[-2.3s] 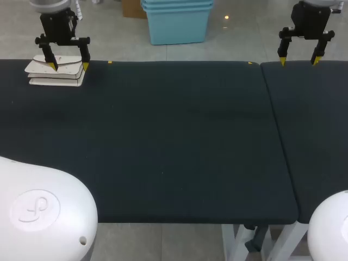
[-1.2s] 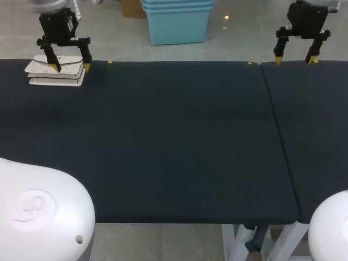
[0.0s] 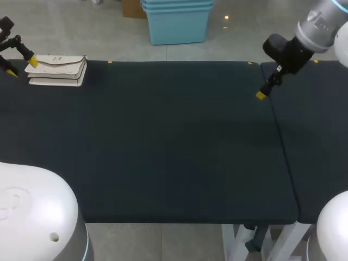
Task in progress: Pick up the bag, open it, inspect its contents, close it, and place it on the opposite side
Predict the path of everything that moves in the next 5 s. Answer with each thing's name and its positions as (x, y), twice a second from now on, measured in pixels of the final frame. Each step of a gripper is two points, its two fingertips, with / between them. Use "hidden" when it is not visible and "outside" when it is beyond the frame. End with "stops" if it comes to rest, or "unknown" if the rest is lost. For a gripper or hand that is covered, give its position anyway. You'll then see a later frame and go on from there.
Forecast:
white handbag: (57, 70) (57, 70) (57, 70) (57, 70) (57, 70) (57, 70) (64, 74) (73, 82) (85, 91) (92, 95) (94, 97)
left gripper: (17, 77)/(36, 67) (7, 71)/(26, 64) (4, 68)/(24, 62) (8, 69)/(26, 62) (16, 71)/(32, 63) (26, 70)/(37, 63) (36, 74)/(43, 68) (46, 80)/(52, 75) (58, 86)/(63, 82) (65, 89)/(70, 84) (67, 90)/(72, 86)
right gripper: (258, 98)/(270, 83) (249, 104)/(254, 84) (244, 114)/(249, 92) (242, 117)/(247, 95) stops

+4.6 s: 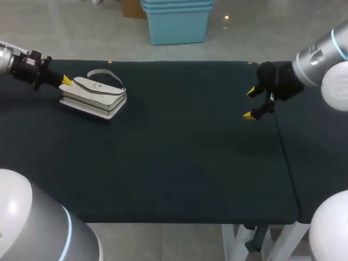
white handbag: (94, 96) (94, 97) (104, 103) (122, 109) (145, 111) (160, 113) (170, 119) (180, 124) (183, 125) stops
left gripper: (66, 89)/(72, 85) (67, 90)/(72, 86) (77, 98)/(82, 94) (95, 105)/(99, 101) (119, 111)/(123, 107) (134, 114)/(138, 109) (143, 118)/(147, 114) (153, 123)/(158, 119) (157, 124)/(161, 120) (154, 125)/(161, 112) (136, 112)/(148, 99)
right gripper: (243, 116)/(247, 95) (243, 116)/(247, 95) (243, 116)/(247, 95) (243, 116)/(247, 95) (243, 116)/(247, 95) (243, 116)/(247, 95) (243, 116)/(247, 95) (243, 116)/(247, 95) (243, 116)/(247, 95) (242, 113)/(246, 91) (234, 111)/(237, 87)

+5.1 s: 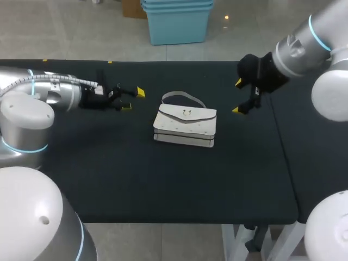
left gripper: (132, 109)/(145, 96) (119, 97)/(134, 95) (117, 87)/(129, 98) (124, 82)/(132, 97) (131, 78)/(134, 97) (139, 78)/(138, 97) (141, 80)/(139, 97) (144, 82)/(140, 98) (149, 83)/(142, 100) (158, 86)/(149, 105) (169, 91)/(156, 112)
right gripper: (232, 111)/(235, 86) (217, 120)/(221, 94) (210, 126)/(214, 101) (207, 133)/(211, 108) (205, 140)/(209, 115) (207, 145)/(210, 120) (202, 142)/(206, 119) (204, 138)/(207, 122) (205, 135)/(207, 125) stops

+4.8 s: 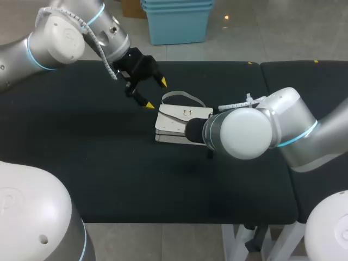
white handbag: (185, 125) (185, 125) (185, 125) (186, 124) (187, 122) (185, 120) (185, 120) (185, 121) (185, 122) (185, 120) (185, 117)
left gripper: (166, 88)/(154, 108) (173, 95)/(158, 117) (177, 101)/(166, 120) (180, 107)/(174, 118) (181, 110)/(179, 114) (179, 95)/(178, 97) (181, 91)/(177, 97) (184, 93)/(180, 103) (186, 96)/(183, 108) (189, 96)/(187, 106) (188, 97)/(187, 101)

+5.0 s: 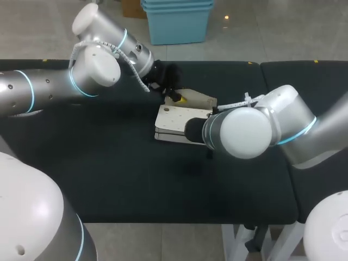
white handbag: (185, 117) (185, 117) (185, 115) (185, 106) (185, 102) (186, 101) (187, 100) (189, 98) stops
left gripper: (188, 97)/(187, 101) (188, 96)/(187, 100) (188, 94)/(187, 97) (187, 82)/(186, 86) (186, 76)/(185, 79) (185, 73)/(184, 76) (185, 71)/(184, 74) (185, 68)/(184, 72) (185, 70)/(184, 73) stops
right gripper: (205, 134)/(206, 125) (205, 133)/(207, 117) (205, 131)/(209, 108) (211, 121)/(214, 98) (216, 110)/(217, 88) (214, 105)/(215, 85) (210, 105)/(211, 86) (206, 105)/(206, 88) (206, 106)/(206, 89) (206, 107)/(206, 90) (204, 108)/(205, 91)

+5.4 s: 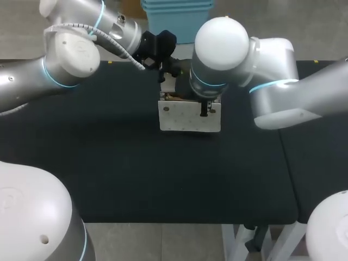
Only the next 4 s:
white handbag: (190, 99) (191, 101) (191, 101) (191, 100) (190, 99) (187, 99) (186, 102) (186, 106) (184, 107)
left gripper: (186, 71)/(185, 74) (185, 72)/(184, 76) (185, 73)/(184, 76) (185, 73)/(184, 76) (185, 73)/(184, 76) (183, 73)/(182, 76) (184, 75)/(182, 78) (182, 79)/(181, 82) (180, 81)/(179, 84)
right gripper: (203, 111)/(205, 94) (204, 111)/(206, 95) (206, 110)/(207, 97) (208, 108)/(209, 99) (208, 107)/(209, 100) (206, 108)/(207, 101) (204, 112)/(205, 105) (203, 117)/(204, 109) (200, 119)/(201, 111)

